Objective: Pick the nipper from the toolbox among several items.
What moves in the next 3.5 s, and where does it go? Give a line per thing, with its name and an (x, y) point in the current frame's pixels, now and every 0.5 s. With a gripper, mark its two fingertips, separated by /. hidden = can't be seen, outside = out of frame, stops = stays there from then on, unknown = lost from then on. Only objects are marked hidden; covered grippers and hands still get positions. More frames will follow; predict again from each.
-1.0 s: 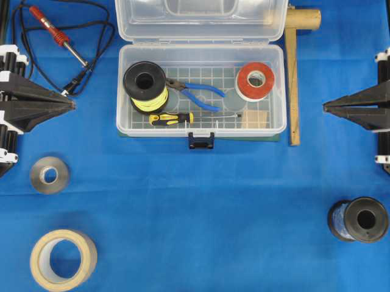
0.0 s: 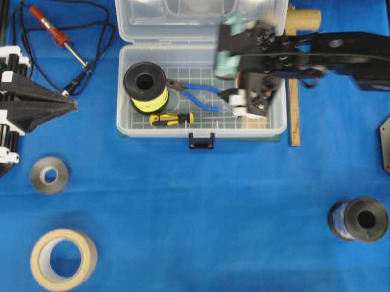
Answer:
blue-handled nipper: (193, 93) (193, 93) (192, 91) (191, 79) (199, 134) (199, 198) stops
robot's right gripper: (216, 95)/(224, 61) (201, 95)/(207, 69) (200, 88)/(203, 80) (202, 65)/(205, 56) (213, 143)/(214, 133) (210, 196)/(211, 187) (212, 198)/(213, 184) (222, 190)/(224, 149)

